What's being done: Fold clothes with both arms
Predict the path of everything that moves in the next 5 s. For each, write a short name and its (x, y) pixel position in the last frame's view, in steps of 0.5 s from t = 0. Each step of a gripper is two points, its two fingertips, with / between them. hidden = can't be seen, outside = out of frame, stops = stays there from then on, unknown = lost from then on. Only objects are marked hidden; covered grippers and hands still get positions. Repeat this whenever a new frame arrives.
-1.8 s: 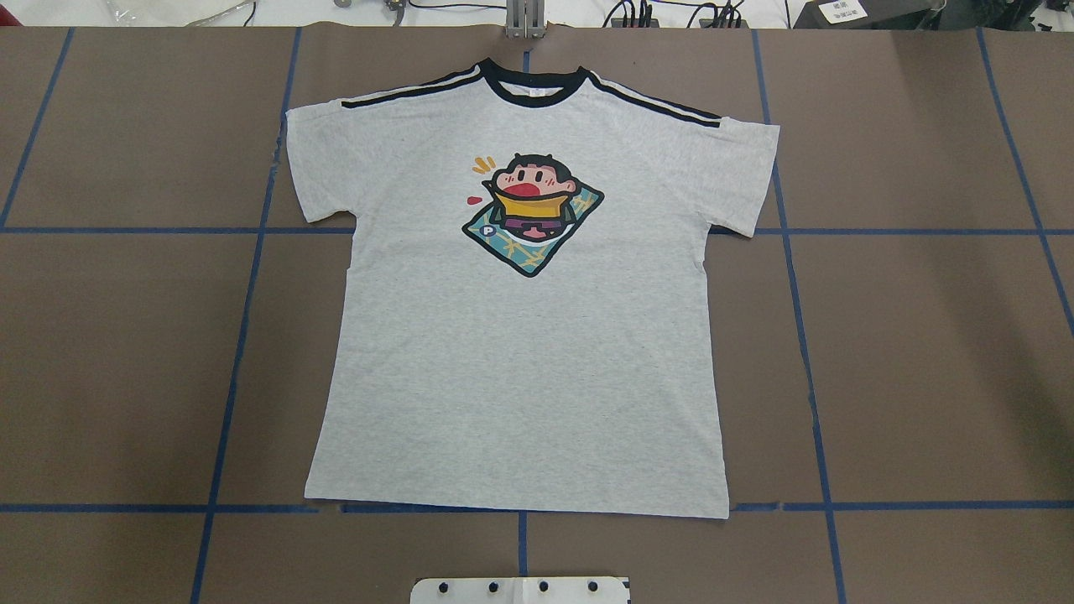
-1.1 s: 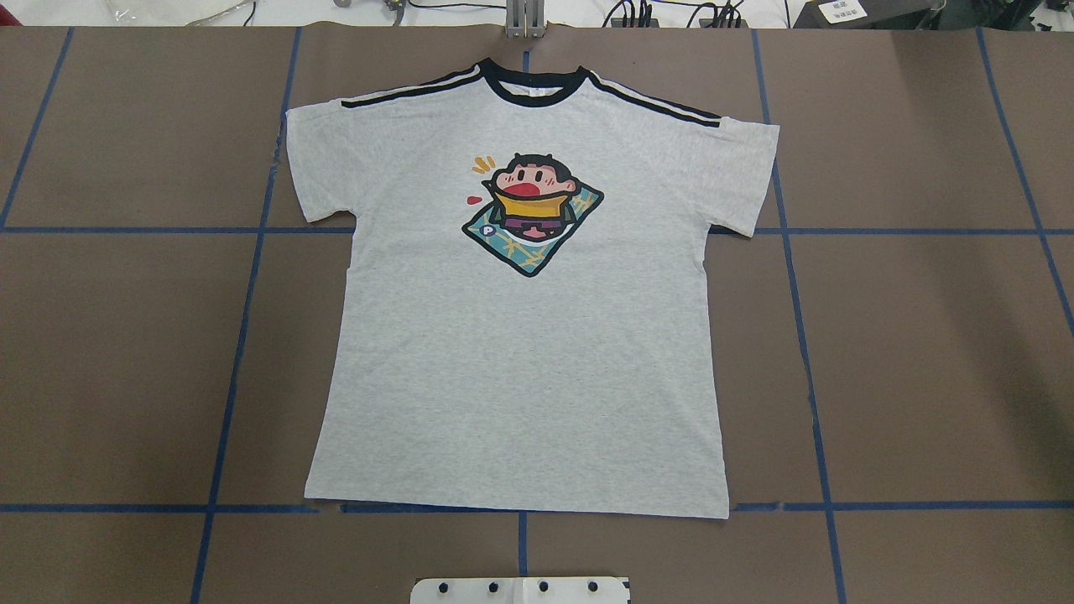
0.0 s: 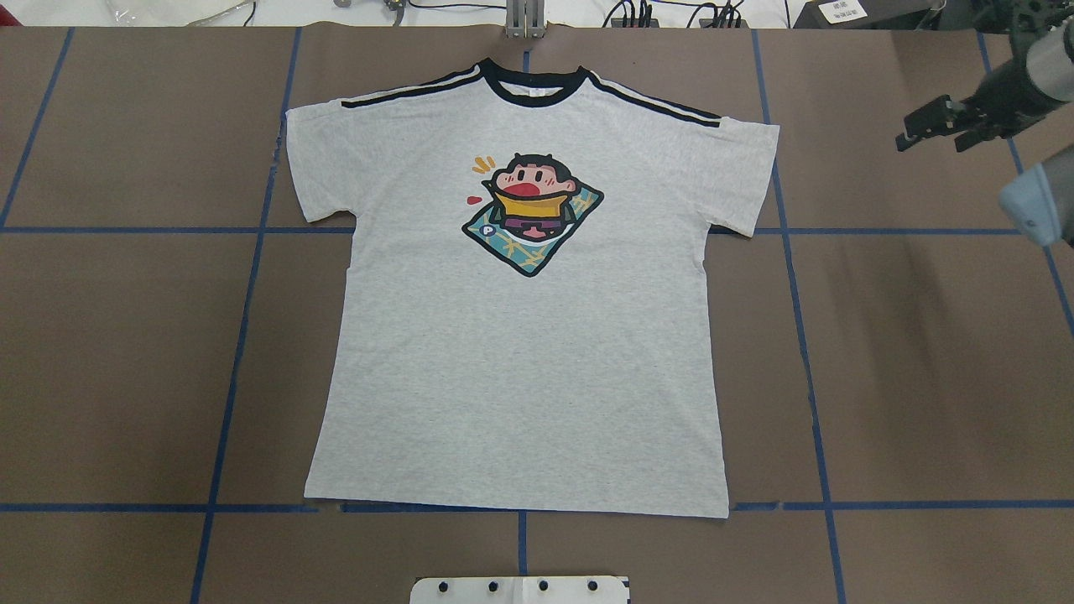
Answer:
robot's right gripper: (844, 119)/(899, 119) (777, 104)/(829, 109) (752, 118)/(800, 120) (755, 120)/(788, 123) (756, 120)/(782, 123) (762, 122)/(783, 125) (770, 120)/(770, 120) (681, 115)/(681, 115) (629, 108)/(629, 108) (635, 105)/(636, 105) (614, 86)/(647, 96)

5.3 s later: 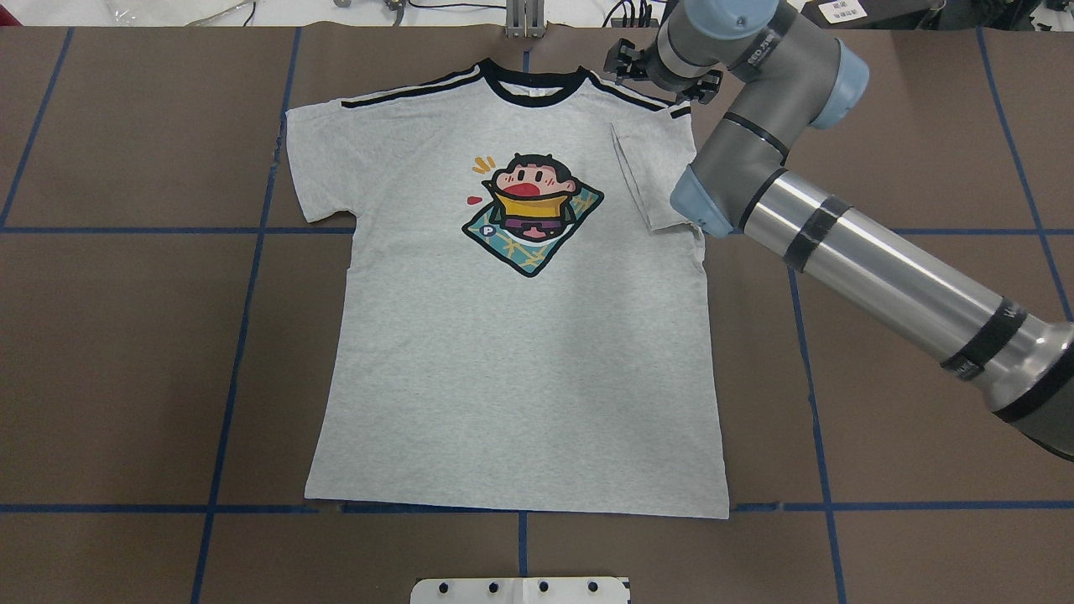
robot's left gripper: outside (19, 137)/(73, 142) (141, 113)/(190, 117) (236, 101)/(282, 103) (272, 109)/(304, 110) (282, 114)/(304, 114) (288, 116)/(304, 117) (306, 109)/(307, 109) (373, 98)/(373, 98) (428, 113)/(428, 113) (430, 114)/(430, 114)
robot's right gripper: (626, 82)/(679, 100) (707, 118)/(762, 140) (760, 154)/(815, 176) (775, 161)/(831, 184) (782, 151)/(839, 173) (787, 152)/(844, 174) stops

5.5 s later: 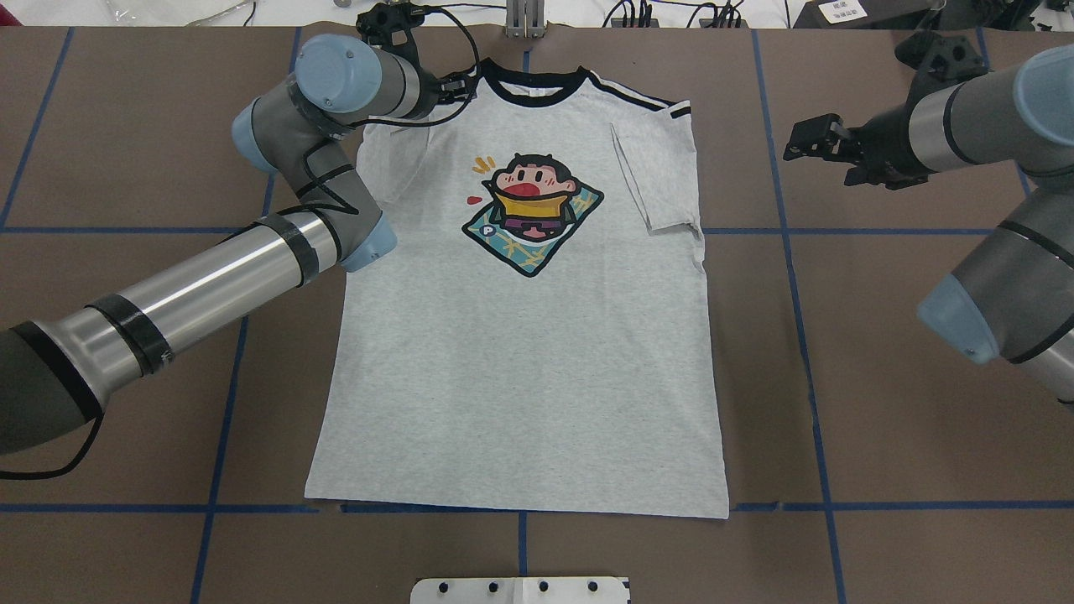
robot's left gripper: (435, 104)/(467, 98) (448, 119)/(490, 110) (408, 179)/(450, 170) (356, 232)/(403, 218) (325, 250)/(375, 232) (321, 252)/(372, 234) stops
robot's right gripper: (788, 153)/(845, 177) (757, 153)/(812, 186) (697, 264)/(757, 300) (672, 404)/(731, 446) (682, 487)/(736, 531) (694, 495)/(742, 538) (697, 492)/(741, 532) (701, 490)/(741, 526) (704, 491)/(740, 525) (709, 496)/(734, 519) (716, 506)/(717, 507)

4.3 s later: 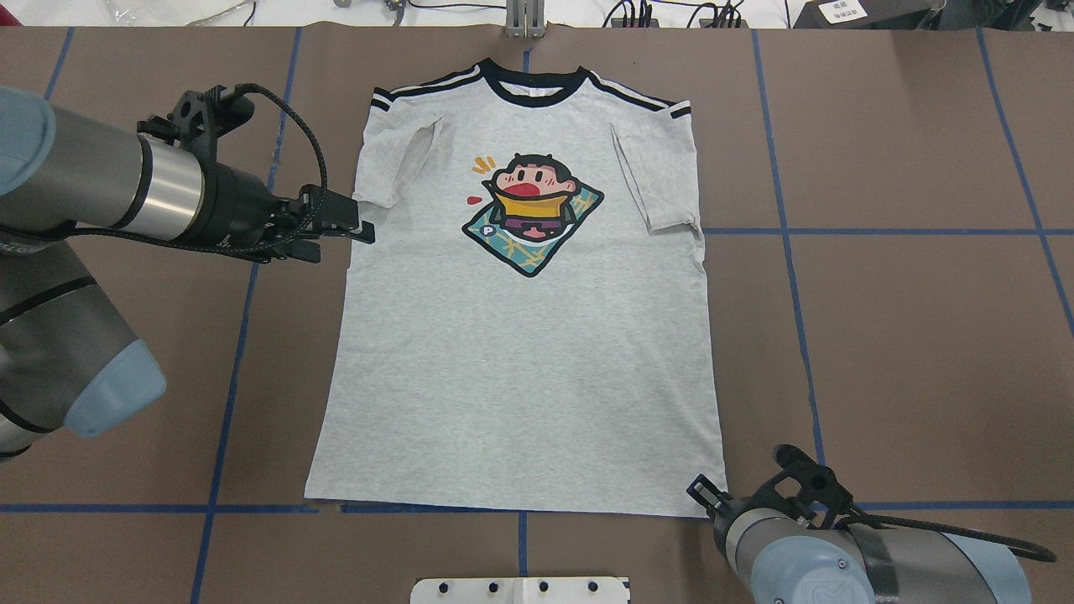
grey printed T-shirt: (524, 302) (524, 302) (524, 302) (524, 302) (524, 302) (524, 302) (524, 302) (524, 302) (524, 302) (526, 316) (528, 330)
robot's left gripper: (323, 253)/(373, 235) (322, 253)/(372, 235) (297, 282)/(347, 261) (301, 377)/(351, 348) (296, 454)/(350, 428) (278, 486)/(333, 461) (288, 486)/(337, 464) (298, 494)/(338, 477) (305, 497)/(332, 486) (325, 495)/(326, 494) (338, 540)/(339, 540)
robot's right gripper: (707, 493)/(739, 522) (716, 505)/(721, 510) (718, 496)/(719, 497) (718, 483)/(719, 484) (716, 481)/(717, 482) (718, 480)/(719, 481) (718, 480)/(719, 481) (717, 480)/(718, 481) (719, 480)/(719, 481) (719, 480)/(720, 481) (740, 510)/(741, 511)

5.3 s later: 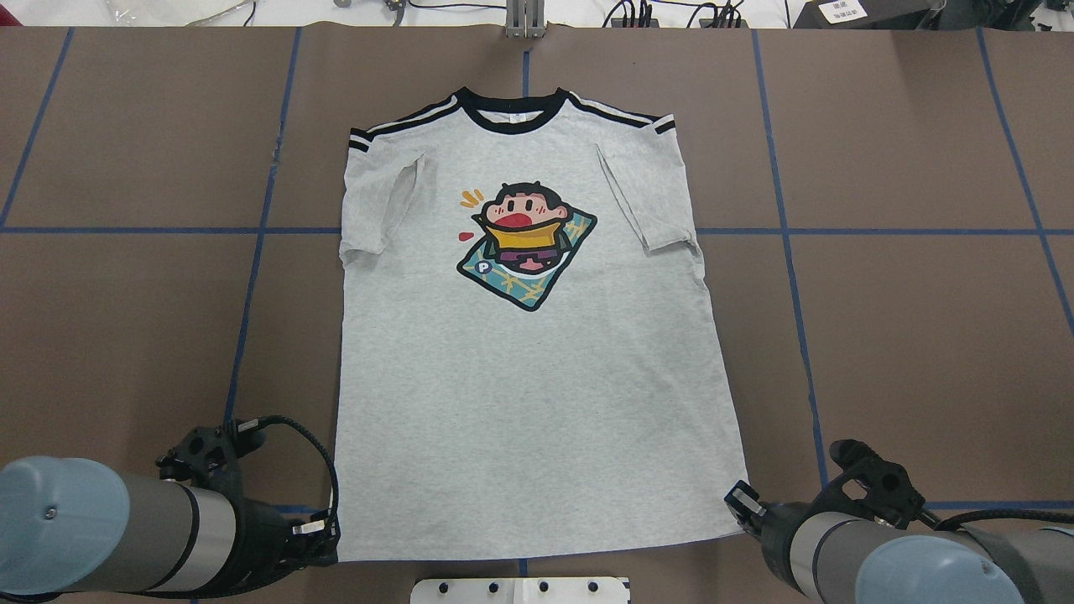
grey printed T-shirt: (529, 337) (526, 295) (522, 257) (517, 230) (515, 218) stops
robot's left gripper: (331, 554)/(332, 554) (321, 432)/(322, 432) (321, 279)/(322, 279) (321, 209)/(322, 209) (323, 161)/(324, 161) (329, 154)/(330, 154) (303, 122)/(320, 119) (286, 105)/(308, 101) (298, 114)/(320, 110) (298, 117)/(331, 110) (297, 118)/(331, 111)
robot's right gripper: (746, 514)/(747, 515) (726, 419)/(727, 420) (707, 274)/(708, 275) (701, 171)/(702, 172) (687, 136)/(688, 137) (680, 138)/(681, 138) (679, 121)/(693, 129) (680, 122)/(702, 136) (671, 198)/(699, 221) (670, 251)/(701, 281) (666, 274)/(697, 303)

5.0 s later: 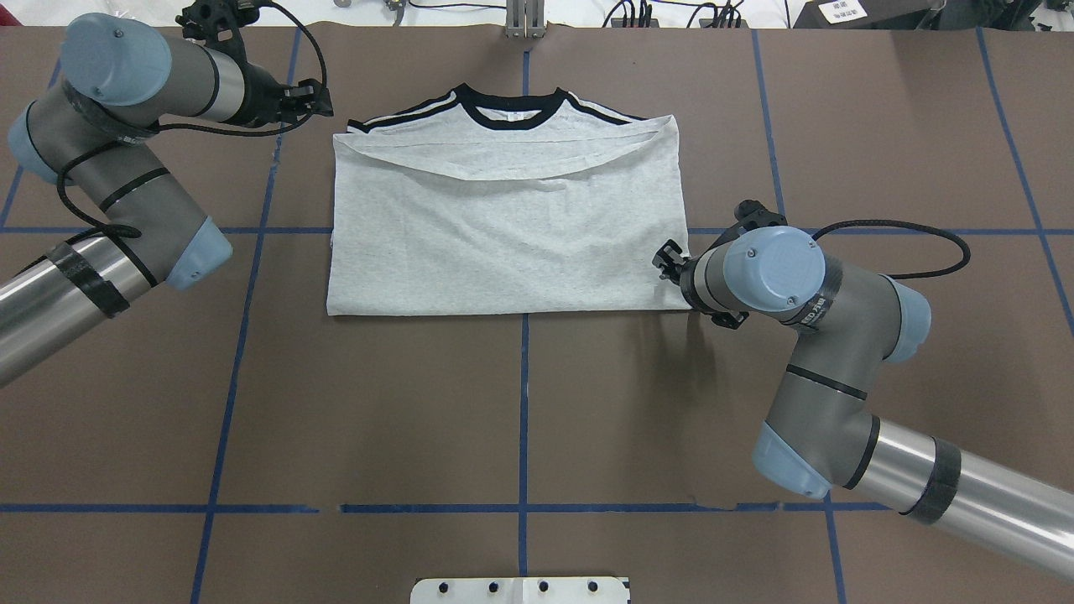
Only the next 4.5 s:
grey printed T-shirt: (510, 211) (510, 211) (511, 212) (525, 226) (581, 310) (607, 374) (627, 434) stops
robot's left gripper: (298, 118)/(331, 111) (297, 116)/(330, 109) (296, 116)/(329, 109) (304, 111)/(336, 104) (309, 140)/(355, 122) (321, 213)/(377, 187) (345, 297)/(402, 265) (381, 388)/(438, 354) (390, 436)/(442, 405) (394, 442)/(435, 419)
robot's right gripper: (666, 274)/(697, 303) (680, 284)/(696, 300) (693, 295)/(693, 295) (716, 337)/(717, 337) (727, 460)/(727, 460) outside outside (717, 452)/(777, 500) (725, 349)/(784, 401) (726, 345)/(785, 396)

